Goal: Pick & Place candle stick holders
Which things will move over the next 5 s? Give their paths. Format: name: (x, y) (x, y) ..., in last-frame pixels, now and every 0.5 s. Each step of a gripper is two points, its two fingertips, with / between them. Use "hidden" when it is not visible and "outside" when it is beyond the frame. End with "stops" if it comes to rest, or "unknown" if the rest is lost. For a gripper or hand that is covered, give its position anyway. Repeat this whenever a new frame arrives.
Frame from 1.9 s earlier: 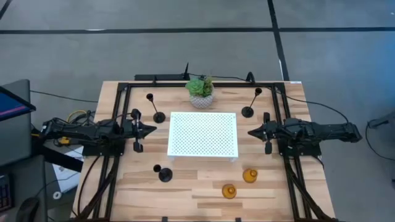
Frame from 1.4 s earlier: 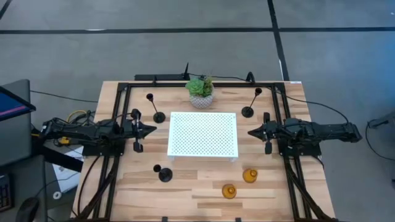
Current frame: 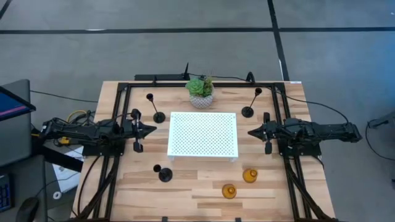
left gripper: (157, 127)/(157, 128) (157, 127)/(157, 128) (157, 127)/(157, 128) (157, 127)/(157, 128) (156, 127)/(156, 128) (156, 125)/(156, 126) (154, 116)/(154, 118) (152, 111)/(153, 112) (151, 107)/(152, 108) (148, 104)/(154, 107) (150, 102)/(158, 105)

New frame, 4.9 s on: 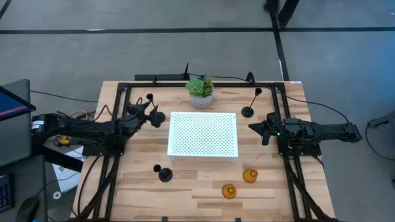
tall black candlestick holder: (156, 110) (156, 110) (157, 108) (157, 105) (167, 89) (187, 106) (181, 110) (180, 111) stops
left gripper: (150, 102)/(158, 105) (152, 101)/(159, 104) (156, 100)/(159, 102) (158, 99)/(160, 99) (167, 81)/(168, 82) (189, 99)/(190, 101) (184, 103)/(185, 104) (183, 103)/(184, 105) stops

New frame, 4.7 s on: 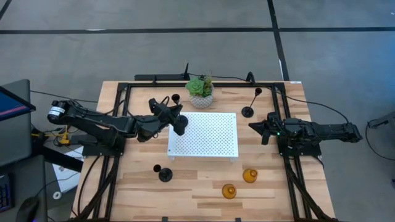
left gripper: (181, 104)/(183, 105) (180, 103)/(184, 106) (177, 104)/(185, 112) (165, 112)/(170, 118) (156, 122)/(157, 125) (154, 142)/(154, 144) (156, 159)/(155, 160) (155, 162)/(154, 163) (154, 158)/(154, 160) (158, 152)/(158, 154) (165, 142)/(165, 143)

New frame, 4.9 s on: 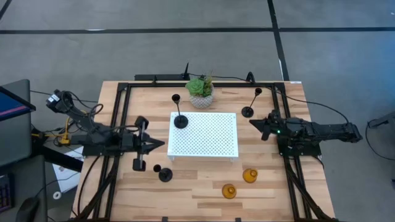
right gripper: (249, 120)/(249, 121) (253, 118)/(253, 120) (254, 129)/(254, 130) (258, 147)/(259, 149) (258, 162)/(260, 166) (256, 171)/(260, 177) (252, 171)/(256, 179) (251, 171)/(254, 178) (250, 171)/(253, 177) (252, 173)/(255, 178) (253, 174)/(256, 179)

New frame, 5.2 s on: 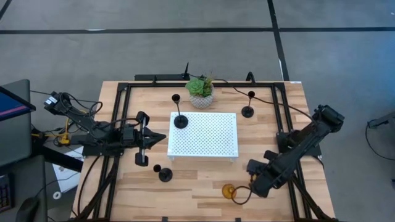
amber glass candle holder: (256, 174) (259, 168) (254, 157) (251, 146) (249, 136) (241, 123) (230, 120) (226, 123) stops
right gripper: (254, 175)/(256, 179) (260, 168)/(262, 172) (258, 156)/(260, 160) (255, 143)/(257, 148) (252, 133)/(254, 138) (244, 118)/(245, 123) (231, 114)/(232, 119) (226, 116)/(226, 121) stops

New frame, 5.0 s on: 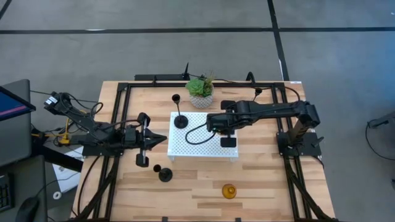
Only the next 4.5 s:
right gripper: (224, 115)/(224, 123) (222, 112)/(222, 121) (220, 108)/(220, 118) (222, 107)/(221, 120) (238, 108)/(238, 110) (249, 108)/(249, 109) (259, 120)/(259, 121) (259, 116)/(258, 118) (261, 110)/(258, 113) (255, 106)/(250, 109)

